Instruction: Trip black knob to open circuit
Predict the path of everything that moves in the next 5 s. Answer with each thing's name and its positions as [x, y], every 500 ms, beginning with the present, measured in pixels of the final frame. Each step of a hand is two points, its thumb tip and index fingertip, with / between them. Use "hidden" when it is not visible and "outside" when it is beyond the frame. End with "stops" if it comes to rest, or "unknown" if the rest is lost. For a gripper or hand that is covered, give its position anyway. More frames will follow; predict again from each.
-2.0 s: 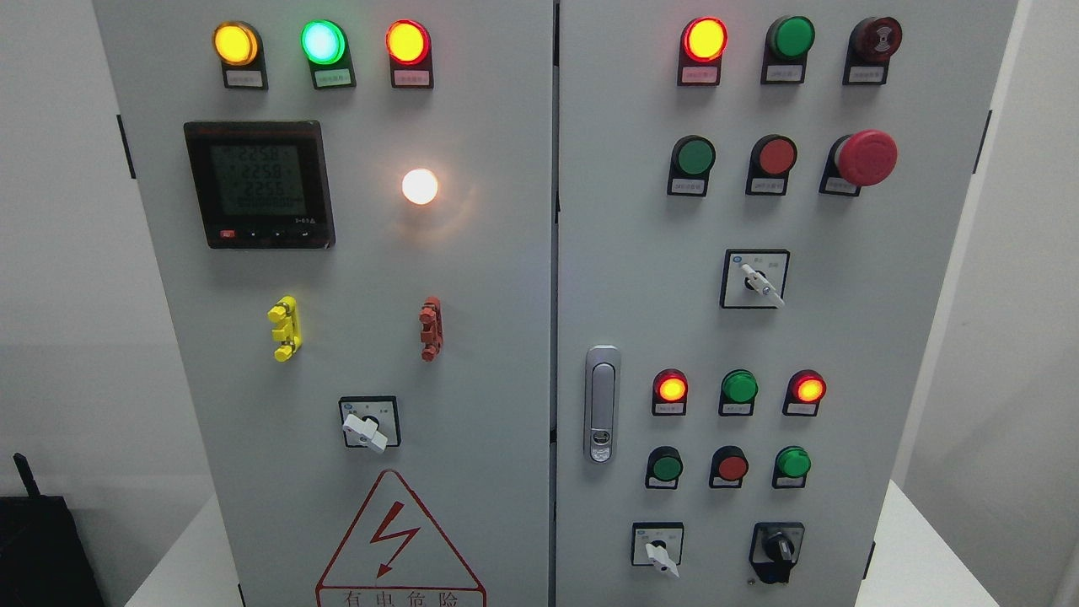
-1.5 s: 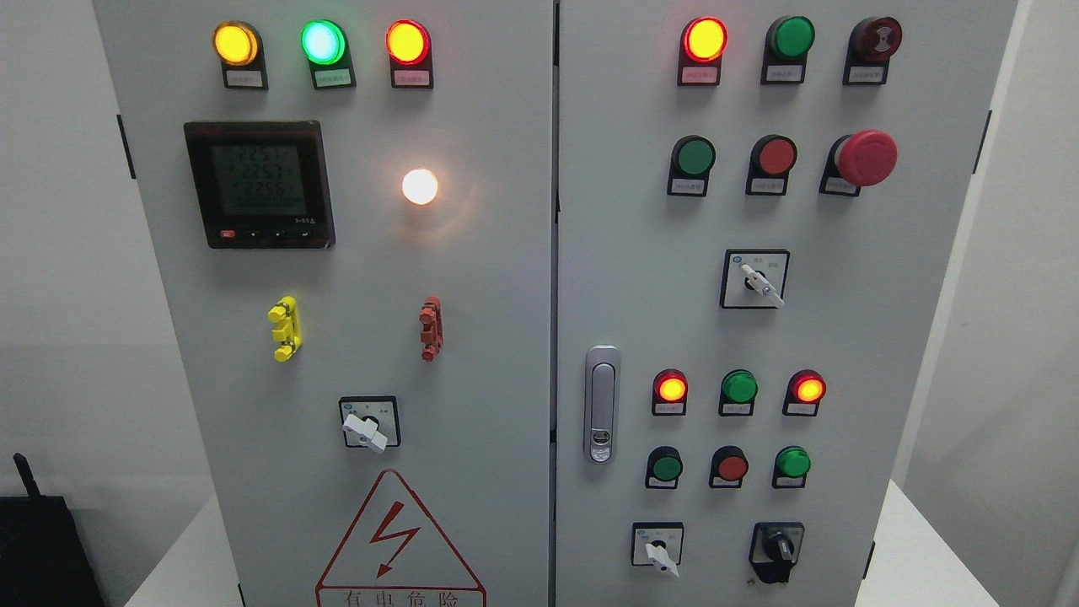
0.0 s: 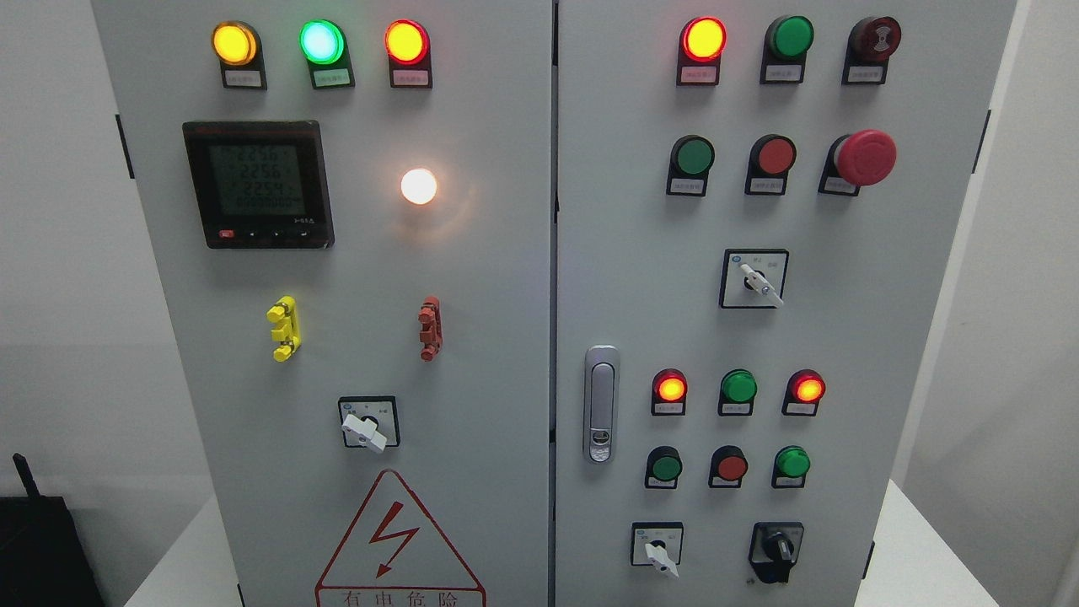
robot hand: outside [789, 605]/[804, 599] [785, 605]/[802, 589] [781, 605]/[798, 580] [778, 605]/[795, 576] [774, 605]/[792, 575] [770, 605]/[787, 575] [767, 605]/[784, 574] stops

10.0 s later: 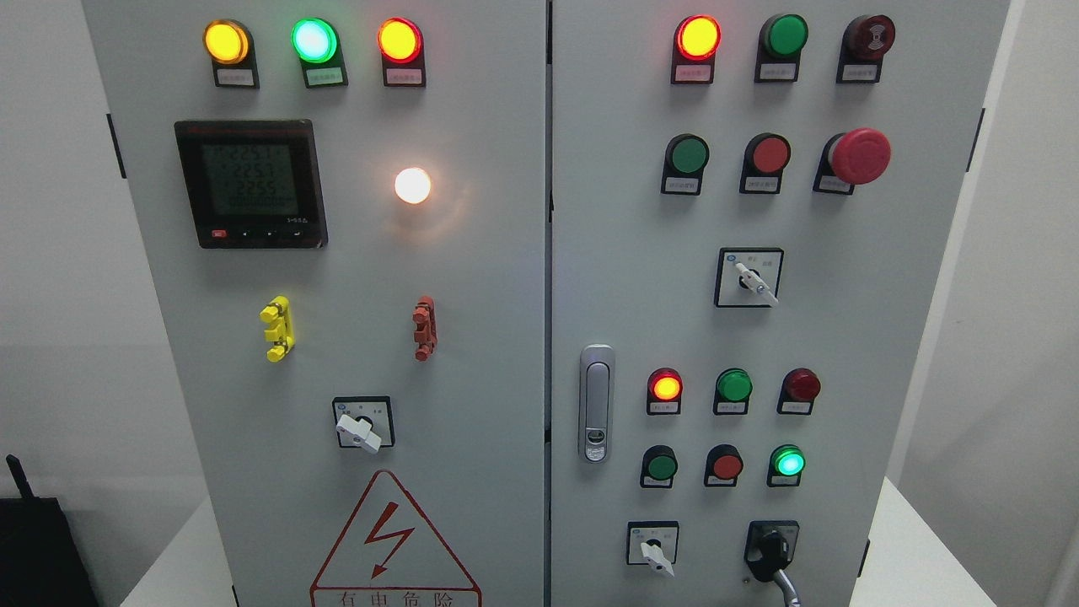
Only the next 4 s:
robot hand: [762, 605]/[777, 572] [767, 605]/[782, 570] [774, 605]/[789, 568] [777, 605]/[792, 570] [789, 605]/[806, 578] [796, 605]/[812, 590] outside outside outside

